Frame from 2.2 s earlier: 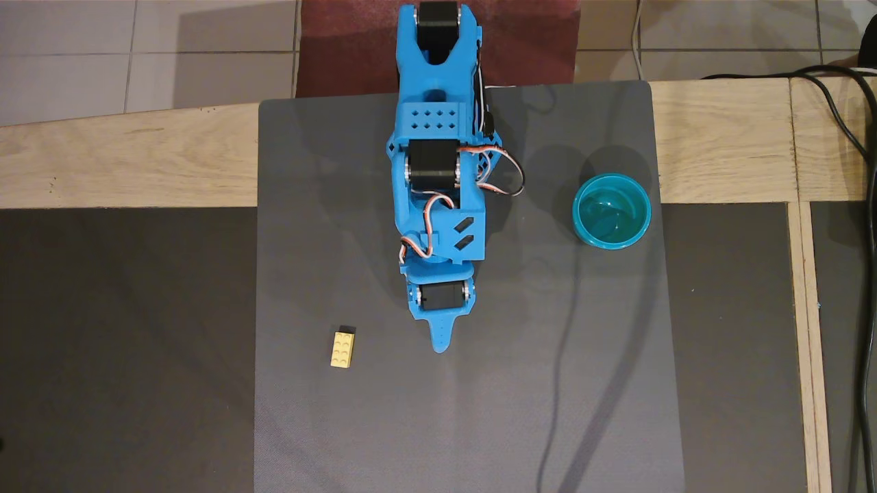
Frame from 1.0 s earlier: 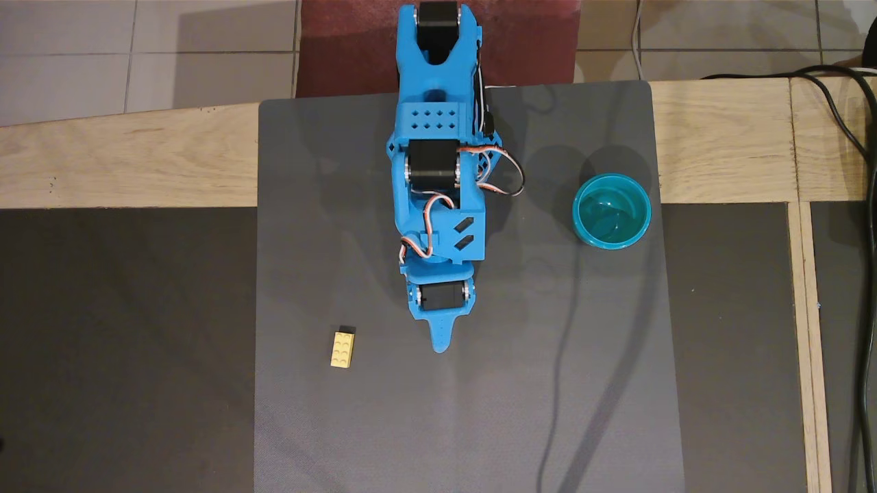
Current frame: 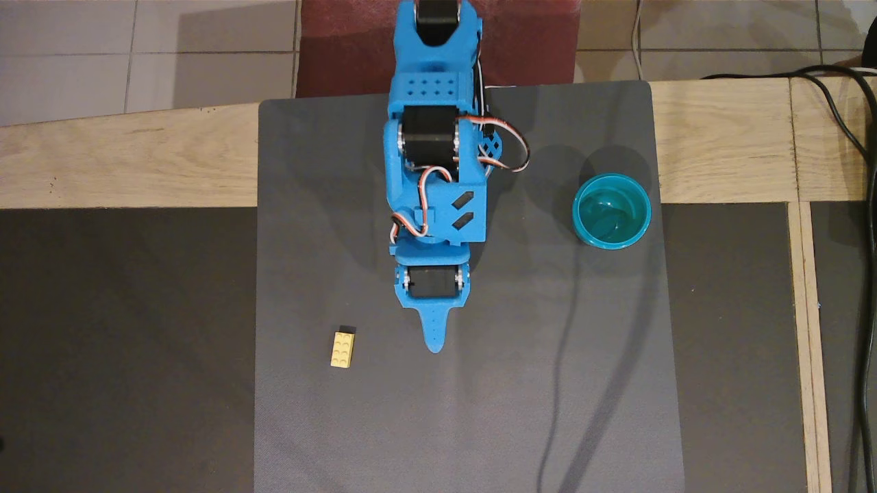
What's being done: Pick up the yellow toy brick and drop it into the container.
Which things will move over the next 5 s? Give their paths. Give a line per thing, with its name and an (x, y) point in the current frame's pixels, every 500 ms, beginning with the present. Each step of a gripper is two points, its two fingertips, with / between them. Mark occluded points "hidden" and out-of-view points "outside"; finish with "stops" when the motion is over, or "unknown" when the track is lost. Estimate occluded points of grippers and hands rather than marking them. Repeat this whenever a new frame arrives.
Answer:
blue robot gripper: (434, 352)/(434, 345) (401, 377)/(398, 374) (369, 401)/(362, 403) (358, 369)/(349, 370) (351, 333)/(337, 333) (395, 340)/(331, 328) (394, 345)/(329, 335) (386, 350)/(328, 343) (370, 351)/(329, 345) (377, 358)/(355, 355) (442, 380)/(421, 380)

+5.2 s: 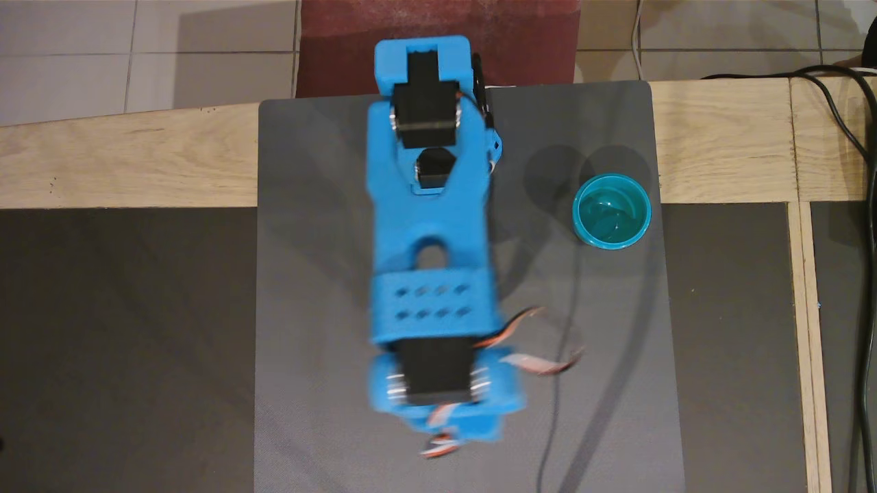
yellow toy brick: hidden (647, 255) (630, 214) (623, 192) (630, 203) (612, 205) (604, 214) stops
blue robot gripper: (469, 389)/(447, 390) (585, 291)/(598, 288) (615, 213)/(641, 205) (609, 192)/(634, 183) (617, 201)/(641, 194) (600, 203)/(625, 199) (591, 208)/(623, 201) (523, 285)/(539, 277) (456, 362)/(455, 352) (458, 355)/(457, 347) (460, 349)/(459, 342)

